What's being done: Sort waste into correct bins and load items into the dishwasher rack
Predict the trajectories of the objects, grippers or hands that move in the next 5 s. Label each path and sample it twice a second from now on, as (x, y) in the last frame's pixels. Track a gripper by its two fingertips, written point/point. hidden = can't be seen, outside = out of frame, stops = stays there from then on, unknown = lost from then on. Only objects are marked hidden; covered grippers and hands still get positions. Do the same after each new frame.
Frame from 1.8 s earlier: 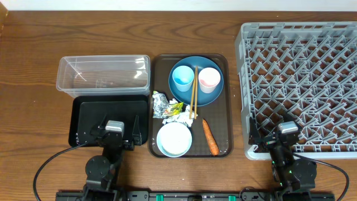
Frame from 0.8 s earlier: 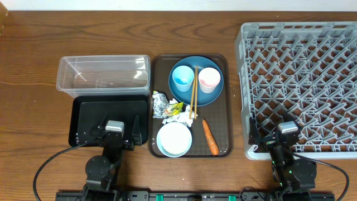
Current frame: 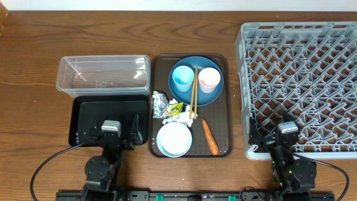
robot's left gripper: (108, 113)/(136, 115) (100, 110)/(132, 113) (134, 89)/(157, 88) (170, 96)/(182, 98) (172, 99)/(183, 101) (173, 102)/(184, 105) (174, 110)/(184, 113) (173, 110)/(177, 111) (175, 103)/(176, 103) (138, 76)/(139, 76) (108, 70)/(109, 69)

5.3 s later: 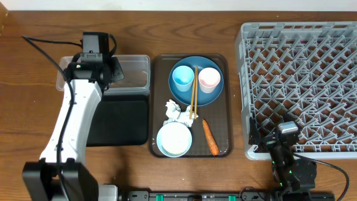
crumpled white napkin: (180, 114) (180, 114) (180, 114) (180, 114) (180, 114) (180, 114) (180, 114) (179, 113) (178, 110) (172, 95) (156, 87)
robot's left gripper: (107, 72)/(108, 72) (99, 73)/(116, 68) (123, 88)/(145, 84) (151, 96)/(173, 97) (151, 106)/(172, 106) (165, 111)/(185, 113) (164, 113)/(185, 114) (169, 113)/(181, 114) (171, 111)/(172, 111) (163, 93)/(164, 93) (145, 85)/(145, 85)

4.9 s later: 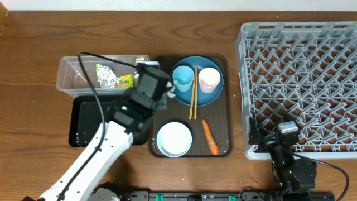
crumpled white napkin: (162, 89) (135, 75) hidden hidden hidden hidden hidden (132, 77) stops
robot's left gripper: (152, 88)/(153, 88) (118, 73)/(119, 72) (120, 72)/(121, 72) (110, 70)/(131, 65) (144, 97)/(170, 97) (187, 111)/(206, 113) (203, 126)/(219, 125) (205, 133)/(218, 131) (206, 140)/(218, 139) (208, 144)/(221, 143) (208, 146)/(217, 145)

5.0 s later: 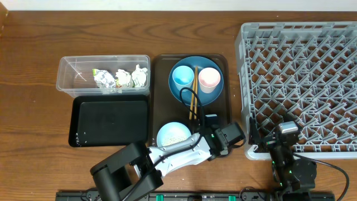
robot's left gripper: (208, 146)/(217, 145) (209, 144)/(216, 144) (190, 126)/(197, 125) (109, 115)/(114, 110) (105, 131)/(109, 126) (110, 135)/(114, 129) (108, 134)/(115, 124) (121, 117)/(131, 111) (152, 127)/(161, 127) (177, 134)/(185, 135) (187, 144)/(195, 146)

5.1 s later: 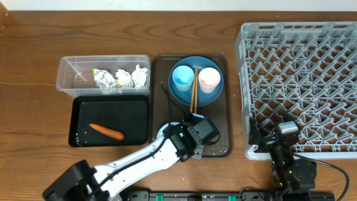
light blue bowl: (174, 140) (174, 140) (174, 140) (174, 140) (174, 140) (174, 140) (174, 140) (171, 138) (168, 135) (164, 133) (152, 125)
robot's left gripper: (187, 144)/(195, 146) (187, 141)/(194, 144) (187, 140)/(194, 143) (188, 142)/(195, 145) (188, 143)/(195, 145) (186, 144)/(192, 146) (187, 145)/(191, 146) (186, 146)/(190, 147) (188, 147)/(188, 147) (179, 138)/(180, 139) (142, 115)/(143, 115)

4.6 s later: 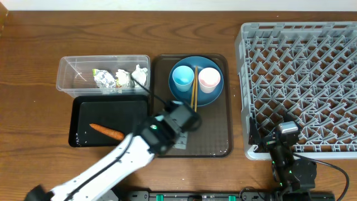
light blue bowl: (163, 132) (150, 123) (136, 113) (126, 105) (128, 103) (117, 103) (107, 106) stops
robot's left gripper: (175, 134)/(175, 134) (135, 112)/(136, 112) (119, 105)/(120, 105) (124, 99)/(124, 99) (123, 97)/(123, 96) (114, 94)/(113, 93) (98, 101)/(98, 101) stops

